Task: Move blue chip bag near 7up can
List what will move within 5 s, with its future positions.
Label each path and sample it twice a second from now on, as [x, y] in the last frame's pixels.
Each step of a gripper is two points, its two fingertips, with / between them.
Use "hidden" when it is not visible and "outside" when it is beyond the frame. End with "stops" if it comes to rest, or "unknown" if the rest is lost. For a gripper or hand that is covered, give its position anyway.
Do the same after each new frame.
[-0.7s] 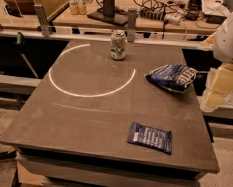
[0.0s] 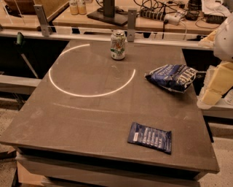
blue chip bag: [172, 78] [172, 78] [172, 78] [172, 78] [172, 78] [172, 78] [171, 78] [171, 79] [169, 77] [167, 75] [168, 62]
robot gripper with yellow fingers: [203, 106]/[200, 44] [201, 90]/[212, 28] [198, 74]/[224, 13] [194, 71]/[219, 13] [190, 71]/[211, 27] [187, 71]/[200, 48] [183, 75]/[193, 61] [179, 82]/[186, 70] [178, 86]/[182, 77] [180, 86]/[181, 81] [180, 71]/[180, 68]

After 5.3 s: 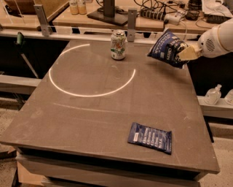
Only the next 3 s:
blue chip bag: [169, 49] [163, 42] [154, 41] [147, 45] [145, 50] [144, 53] [144, 53]
robot gripper with yellow fingers: [179, 57]/[179, 54] [171, 50]/[171, 47] [162, 48]/[162, 45] [155, 51]/[156, 48] [153, 54]/[154, 51] [148, 59]/[153, 46] [150, 59]/[158, 43]

